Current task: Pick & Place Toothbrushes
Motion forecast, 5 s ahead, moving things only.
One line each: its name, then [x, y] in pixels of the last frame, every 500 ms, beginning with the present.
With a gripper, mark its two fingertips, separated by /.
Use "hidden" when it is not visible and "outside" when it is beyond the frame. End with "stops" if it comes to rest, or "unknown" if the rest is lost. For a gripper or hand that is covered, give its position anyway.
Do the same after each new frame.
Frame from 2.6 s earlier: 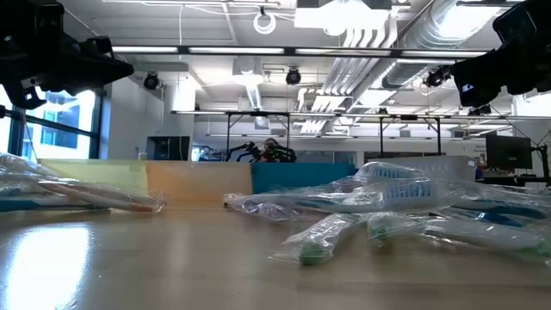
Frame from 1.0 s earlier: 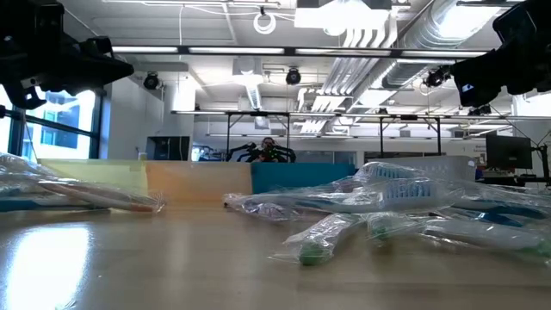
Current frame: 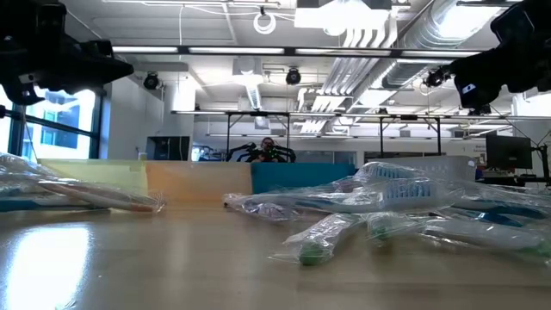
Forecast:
robot's right gripper: [453, 66]/[453, 66] [454, 64]/[453, 64] [451, 66]/[450, 67] [448, 71]/[448, 71] [451, 69]/[451, 69] [447, 50]/[447, 50] [442, 34]/[442, 34] [425, 33]/[424, 33] [406, 64]/[406, 64] [407, 100]/[407, 100] [401, 109]/[402, 110]

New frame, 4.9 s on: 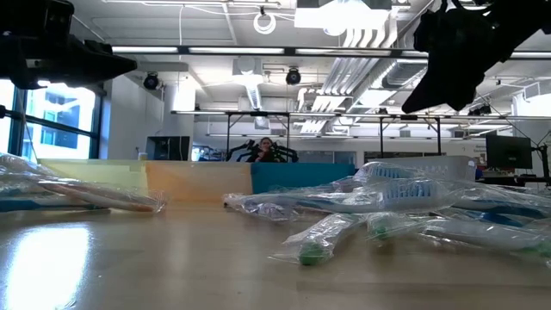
wrapped white toothbrush: [527, 197] [527, 197] [527, 197] [527, 197] [527, 197] [527, 197] [527, 197] [527, 197] [526, 190] [513, 154] [484, 108]
robot's right gripper: [403, 110]/[403, 111] [399, 102]/[399, 102] [395, 85]/[396, 85] [442, 114]/[442, 114] [490, 126]/[492, 128] [506, 155]/[519, 156] [507, 201]/[521, 196] [511, 206]/[520, 201] [522, 201]/[522, 201] [491, 153]/[492, 153] [438, 98]/[439, 98]

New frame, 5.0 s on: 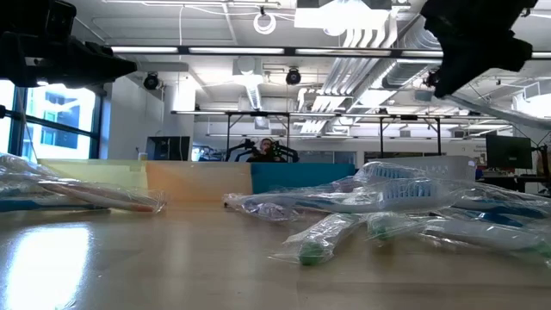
wrapped white toothbrush: [484, 108] [419, 106] [413, 121] [407, 136] [406, 150] [411, 156] hidden hidden hidden hidden hidden
robot's right gripper: [438, 98]/[439, 98] [399, 89]/[399, 90] [397, 86]/[398, 86] [396, 123]/[397, 123] [398, 144]/[399, 144] [405, 154]/[414, 150] [380, 128]/[387, 128] [374, 68]/[375, 68] [395, 32]/[395, 32] [455, 88]/[455, 89] [536, 116]/[536, 116]

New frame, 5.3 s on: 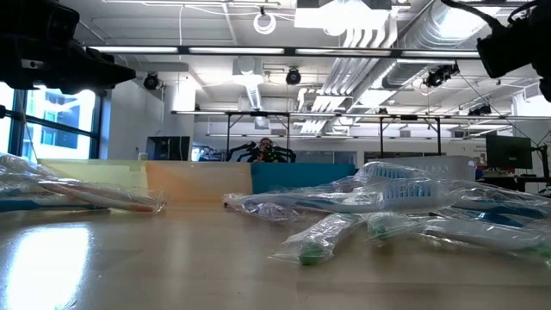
wrapped green toothbrush: hidden hidden hidden hidden hidden hidden hidden hidden [518, 166] [449, 111] [422, 112]
robot's right gripper: outside outside outside outside outside outside outside outside outside [468, 124]/[468, 125] [434, 126]/[434, 126]

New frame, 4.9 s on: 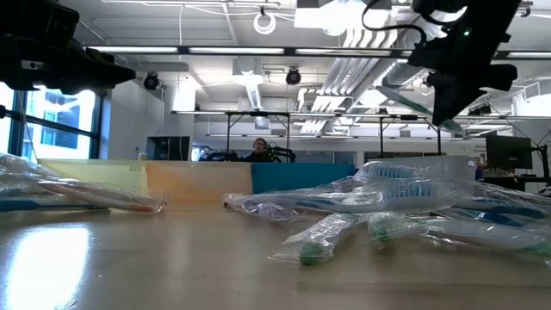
wrapped green toothbrush: [422, 109] [423, 122] [425, 134] [426, 148] [430, 159] hidden hidden hidden hidden hidden hidden
robot's right gripper: [439, 126]/[439, 126] [431, 128]/[432, 128] [437, 144]/[438, 144] [444, 161]/[445, 161] [442, 167]/[450, 163] [435, 160]/[439, 159] [415, 127]/[415, 127] [394, 102]/[394, 103] [383, 98]/[383, 98] [339, 69]/[339, 69] [294, 68]/[294, 68]

